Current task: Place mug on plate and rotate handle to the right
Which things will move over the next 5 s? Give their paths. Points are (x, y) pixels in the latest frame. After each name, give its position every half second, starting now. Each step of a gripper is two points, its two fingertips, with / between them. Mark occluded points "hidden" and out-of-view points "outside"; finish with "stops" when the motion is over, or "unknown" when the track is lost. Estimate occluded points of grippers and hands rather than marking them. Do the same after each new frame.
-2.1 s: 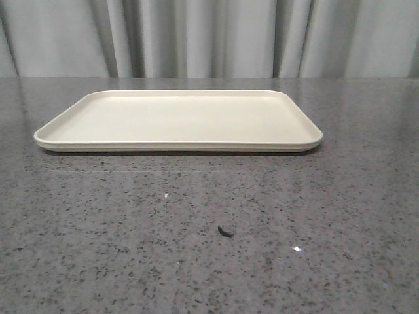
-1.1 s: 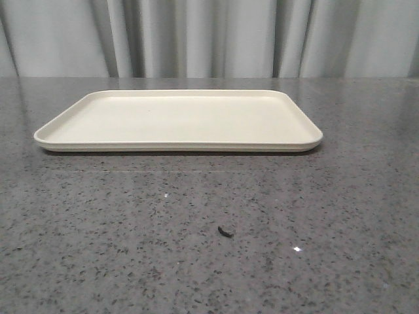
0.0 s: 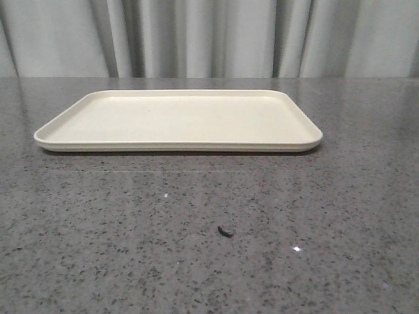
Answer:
white smiley mug with black handle: hidden hidden hidden hidden (69, 18) (160, 40) (164, 69) (168, 92) (170, 93) stops
left gripper: outside outside outside outside outside outside outside (139, 77)/(148, 78) (140, 49)/(154, 49) (141, 22)/(160, 21) outside

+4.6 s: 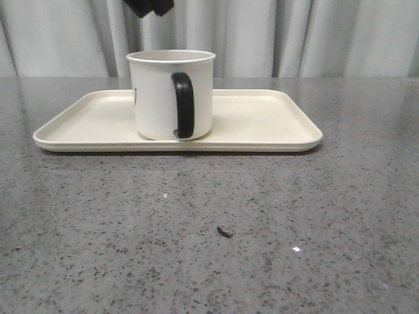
white smiley mug with black handle: (172, 95) (172, 95) (172, 95) (172, 95) (172, 95) (172, 95) (173, 94) (177, 92) (172, 70) (168, 7) (187, 23)
right gripper: outside outside outside outside outside (204, 19)/(234, 29) (199, 54)/(228, 64) (194, 81)/(219, 90) (204, 79)/(212, 82) outside outside

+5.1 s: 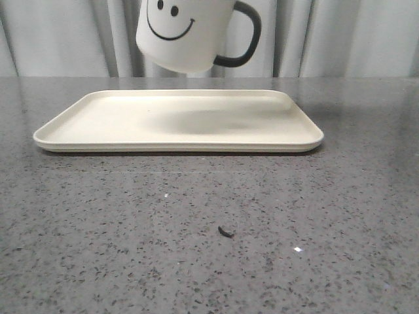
white smiley mug with black handle: (191, 26) (194, 51) (197, 75) (197, 90) (192, 90) (189, 90) (186, 90) (183, 91) (177, 94) (173, 96) (173, 96)
right gripper: outside outside outside (187, 78)/(194, 75) (183, 79)/(190, 75) (180, 79)/(187, 75) (176, 77)/(185, 74) (171, 70)/(184, 65) (166, 51)/(180, 44) (163, 38)/(176, 28) outside

